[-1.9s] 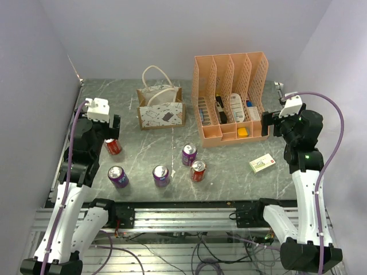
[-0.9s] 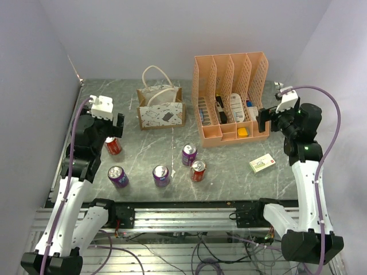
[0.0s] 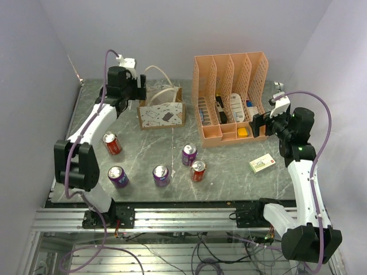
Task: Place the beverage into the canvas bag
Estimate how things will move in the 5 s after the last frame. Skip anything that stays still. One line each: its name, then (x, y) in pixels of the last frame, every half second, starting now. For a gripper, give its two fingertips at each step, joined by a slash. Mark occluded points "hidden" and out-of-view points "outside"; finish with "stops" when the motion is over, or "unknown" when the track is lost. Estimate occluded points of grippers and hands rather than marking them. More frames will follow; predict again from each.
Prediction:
printed canvas bag: (161, 107) (161, 107) (159, 116) (157, 124) stops
purple soda can: (189, 155) (189, 155) (189, 155) (189, 155) (189, 155) (189, 155) (189, 155) (189, 146) (191, 113) (173, 103) (160, 110)
robot's left gripper: (130, 89)/(147, 91) (141, 97)/(151, 98) (142, 108)/(142, 108) (136, 122)/(141, 123) (124, 112)/(142, 118) (116, 111)/(135, 119) (116, 112)/(135, 119) (119, 115)/(137, 121) (126, 114)/(142, 119) (134, 118)/(143, 121) (141, 122)/(141, 122)
robot's right gripper: (250, 122)/(271, 114) (250, 122)/(271, 114) (248, 124)/(267, 115) (241, 128)/(258, 118) (206, 135)/(216, 119) (185, 157)/(192, 138) (184, 159)/(190, 143) (183, 150)/(188, 137) (187, 112)/(196, 99) (170, 99)/(178, 87) (157, 109)/(164, 99)

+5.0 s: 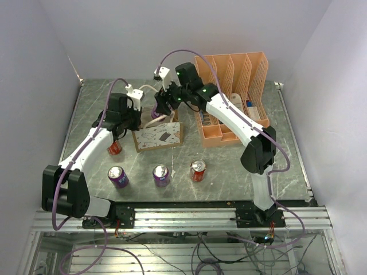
purple soda can: (159, 111) (169, 116) (170, 117) (168, 120) (168, 121) (171, 121) stops
robot's right gripper: (157, 110)/(164, 100) (164, 117)/(173, 108) (166, 116)/(176, 107) (162, 120)/(171, 111) (165, 120)/(173, 111) (168, 120)/(177, 111) (168, 122)/(176, 114) (168, 123)/(176, 114) (166, 122)/(176, 112) (165, 114)/(175, 103) (167, 106)/(178, 95)

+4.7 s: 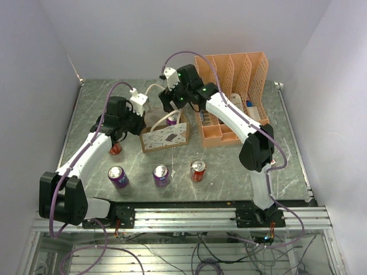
red cola can: (198, 171) (198, 171) (198, 171) (198, 171) (198, 171) (198, 169) (197, 167) (195, 128) (189, 95) (172, 101) (162, 108)
robot's left gripper: (146, 126)/(146, 126) (145, 125)/(145, 125) (144, 124)/(145, 125) (142, 123)/(145, 124) (140, 121)/(144, 123) (140, 120)/(144, 123) (139, 120)/(143, 123) (138, 119)/(144, 122) (142, 121)/(146, 123) (146, 123)/(146, 123) (147, 124)/(147, 124)
robot's right gripper: (165, 110)/(176, 99) (167, 104)/(179, 93) (177, 99)/(190, 87) (192, 147)/(196, 128) (198, 177)/(196, 156) (198, 177)/(197, 160) (197, 172)/(197, 158) (202, 125)/(208, 110) (189, 96)/(199, 83) (172, 102)/(179, 91) (163, 109)/(169, 100)

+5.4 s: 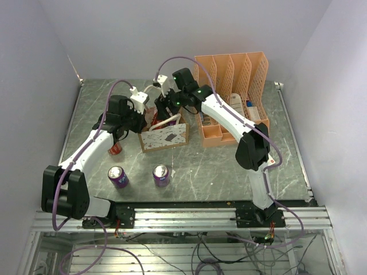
robot's left gripper: (147, 124)/(147, 124) (147, 124)/(147, 124) (147, 124)/(147, 124) (147, 124)/(147, 124) (146, 124)/(146, 124) (146, 124)/(146, 124) (146, 124)/(146, 124) (146, 124)/(146, 124) (146, 124)/(146, 124) (140, 117)/(147, 121) (124, 111)/(142, 120)
robot's right gripper: (158, 118)/(164, 108) (159, 118)/(166, 109) (156, 121)/(163, 111) (156, 125)/(163, 115) (156, 123)/(163, 114) (155, 123)/(163, 114) (155, 123)/(164, 111) (155, 112)/(165, 100) (164, 104)/(176, 92) (175, 106)/(184, 90) (169, 120)/(172, 106)

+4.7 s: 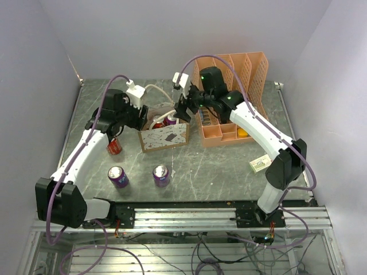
red cola can: (112, 144) (112, 144) (112, 144) (112, 144) (112, 144) (112, 144) (112, 144) (112, 144) (112, 144) (112, 143) (115, 119)
robot's left gripper: (135, 114)/(147, 121) (115, 112)/(134, 121) (99, 120)/(119, 128) (98, 127)/(118, 135) (92, 131)/(113, 137) (92, 132)/(113, 138) (94, 131)/(114, 139) (100, 137)/(117, 145) (102, 140)/(118, 146) (104, 140)/(117, 145) (102, 119)/(116, 124)
robot's right gripper: (174, 115)/(180, 98) (170, 122)/(170, 119) (175, 135)/(175, 133) (174, 143)/(174, 138) (175, 150)/(174, 139) (175, 151)/(174, 139) (175, 152)/(174, 140) (175, 152)/(174, 140) (174, 155)/(173, 143) (175, 155)/(173, 144) (176, 160)/(173, 149)

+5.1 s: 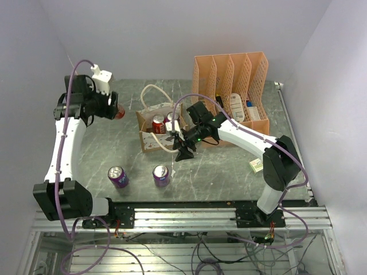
red cola can: (116, 110) (148, 109) (163, 113) (165, 120) (166, 123) (167, 124) (167, 126) (167, 127) (166, 128) hidden hidden
robot's left gripper: (105, 106)/(120, 111) (144, 96)/(155, 104) (158, 106)/(168, 114) (158, 116)/(167, 125) (160, 118)/(168, 127) (161, 118)/(169, 128) (165, 120)/(171, 130) (165, 122)/(171, 133) (166, 123)/(171, 134) (167, 126)/(172, 137) (167, 126)/(172, 138)

